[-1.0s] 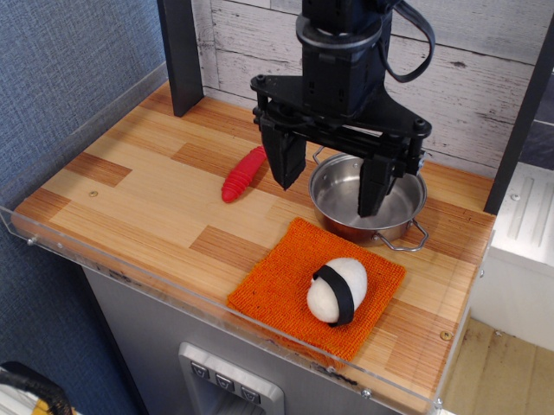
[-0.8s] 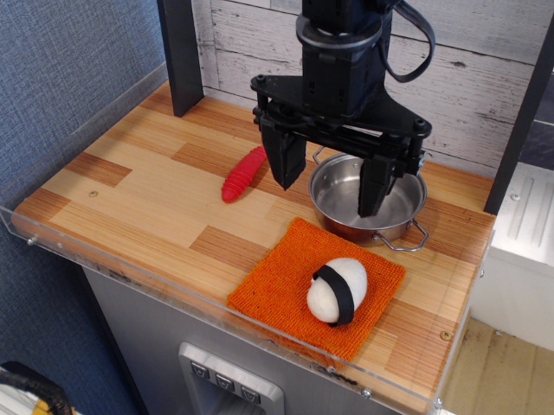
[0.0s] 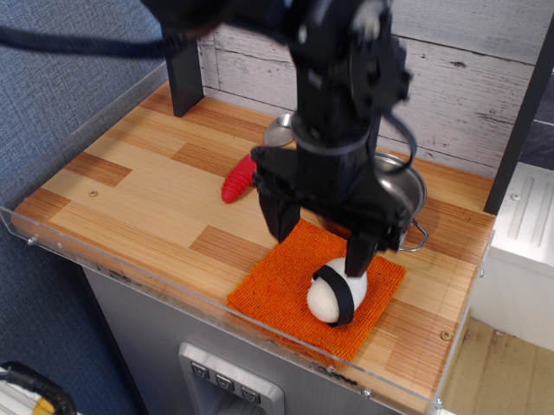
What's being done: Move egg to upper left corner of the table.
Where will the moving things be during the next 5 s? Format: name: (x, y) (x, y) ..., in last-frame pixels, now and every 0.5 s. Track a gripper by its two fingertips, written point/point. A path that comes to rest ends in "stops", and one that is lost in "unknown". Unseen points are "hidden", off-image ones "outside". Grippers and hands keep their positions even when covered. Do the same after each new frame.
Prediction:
white egg with black band: (338, 291) (337, 291) (336, 290) (326, 218) (313, 98) (195, 75) (145, 112) (151, 106) (168, 99) (189, 117) (190, 141)
black robot gripper: (280, 241)/(354, 276) (297, 275)/(357, 307) (306, 290)/(354, 315) (300, 222)/(342, 242) (288, 104)/(329, 119) (172, 79)/(208, 96) (124, 115)/(157, 128) (130, 110)/(163, 122) (145, 104)/(179, 116) (162, 122)/(202, 130) (157, 112)/(209, 121)

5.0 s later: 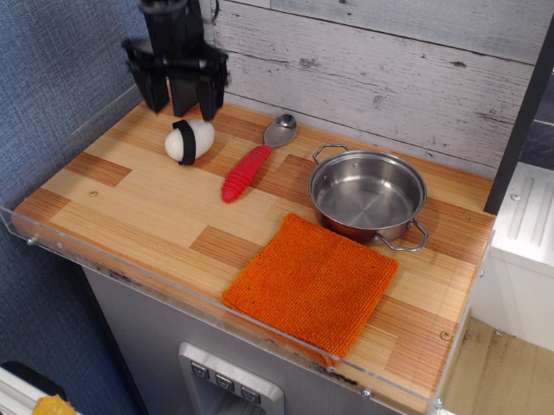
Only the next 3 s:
black robot gripper: (157, 112)/(209, 121) (173, 48)/(239, 59) (213, 70)/(280, 93) (214, 84)/(282, 102) (213, 92)/(281, 106) stops

